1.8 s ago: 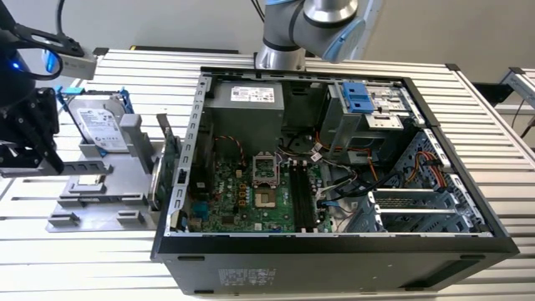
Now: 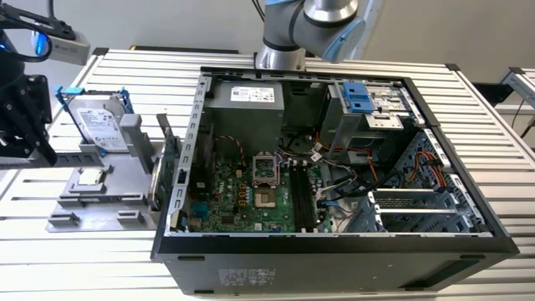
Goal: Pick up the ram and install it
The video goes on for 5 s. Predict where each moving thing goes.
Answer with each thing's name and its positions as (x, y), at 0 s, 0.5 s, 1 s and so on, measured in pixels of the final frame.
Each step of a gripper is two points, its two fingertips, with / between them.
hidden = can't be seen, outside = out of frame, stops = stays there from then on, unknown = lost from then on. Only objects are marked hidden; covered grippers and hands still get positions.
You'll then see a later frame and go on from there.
RAM stick: (46, 161) (44, 158) (42, 156) (40, 154) (37, 151) (35, 149) (32, 147) (30, 144) (29, 143) (30, 142) (33, 142)
gripper: (48, 162)/(48, 162) (46, 159)/(46, 159) (44, 156)/(44, 156) (42, 154)/(42, 154) (40, 152)/(40, 152) (38, 150)/(38, 150) (36, 148)/(36, 148) (34, 145)/(34, 145) (33, 144)/(33, 144) (34, 143)/(34, 143) (38, 143)/(38, 143)

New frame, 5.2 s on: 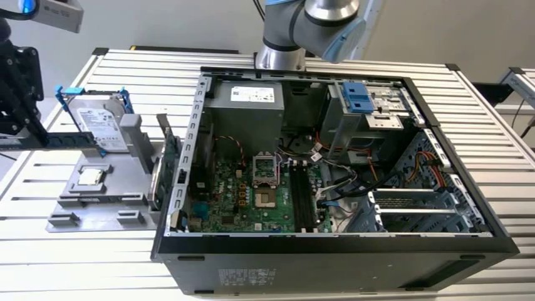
RAM stick: (34, 141) (39, 141) (44, 140) (49, 140) (54, 139) (59, 139) (63, 138) (68, 138) (72, 137) (76, 137) (80, 137)
gripper: (40, 143)/(40, 143) (44, 142)/(44, 142) (49, 141)/(49, 141) (54, 141)/(54, 141) (59, 140)/(59, 140) (64, 140)/(64, 140) (69, 139)/(69, 139) (73, 139)/(73, 139) (78, 138)/(78, 138) (82, 138)/(82, 138) (86, 138)/(86, 138)

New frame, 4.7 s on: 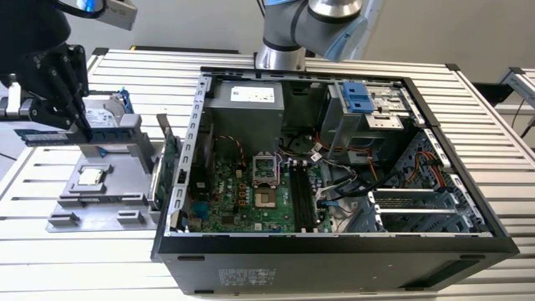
RAM stick: (78, 137) (82, 137) (86, 136) (90, 136) (94, 135) (97, 135) (101, 135) (105, 135) (108, 135) (112, 135) (115, 135)
gripper: (84, 138)/(84, 138) (88, 137)/(88, 137) (92, 137)/(92, 137) (96, 137)/(96, 137) (100, 137)/(100, 137) (103, 136)/(103, 136) (107, 136)/(107, 136) (111, 136)/(111, 136) (115, 136)/(115, 136) (118, 136)/(118, 136) (121, 135)/(121, 135)

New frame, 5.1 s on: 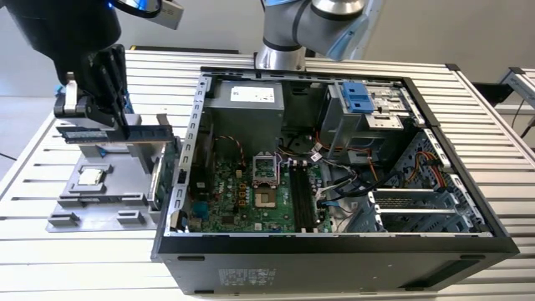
RAM stick: (116, 135) (121, 134) (125, 134) (129, 134) (134, 134) (138, 134) (142, 133) (146, 133) (150, 133) (155, 133) (160, 132)
gripper: (122, 135)/(122, 135) (126, 135)/(126, 135) (130, 135)/(130, 135) (135, 135)/(135, 135) (140, 134)/(140, 134) (144, 134)/(144, 134) (149, 134)/(149, 134) (153, 134)/(153, 134) (158, 134)/(158, 134) (163, 133)/(163, 133) (168, 133)/(168, 133)

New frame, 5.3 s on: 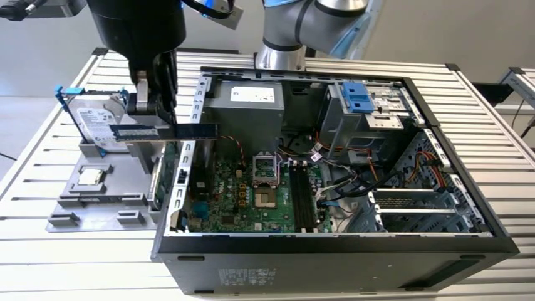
RAM stick: (164, 132) (169, 132) (174, 132) (178, 132) (182, 132) (187, 132) (192, 132) (196, 131) (201, 131) (205, 131) (209, 131)
gripper: (171, 133)/(171, 133) (176, 133)/(176, 133) (180, 133)/(180, 133) (184, 133)/(184, 133) (188, 133)/(188, 133) (192, 133)/(192, 133) (197, 133)/(197, 133) (201, 133)/(201, 133) (205, 132)/(205, 132) (209, 132)/(209, 132) (214, 132)/(214, 132)

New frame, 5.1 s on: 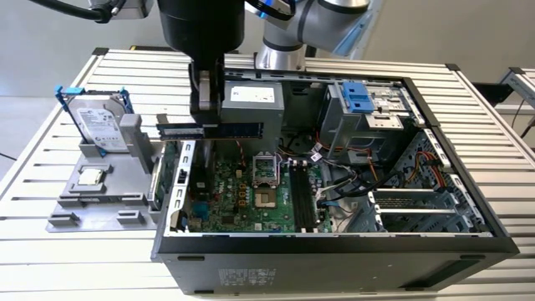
RAM stick: (210, 131) (214, 131) (218, 131) (222, 131) (227, 131) (230, 131) (234, 131) (238, 131) (242, 130) (246, 130) (251, 130)
gripper: (214, 132)/(214, 132) (219, 132)/(219, 132) (223, 132)/(223, 132) (227, 132)/(227, 132) (230, 132)/(230, 132) (234, 132)/(234, 132) (238, 132)/(238, 132) (242, 132)/(242, 132) (246, 132)/(246, 132) (250, 132)/(250, 132) (255, 132)/(255, 132)

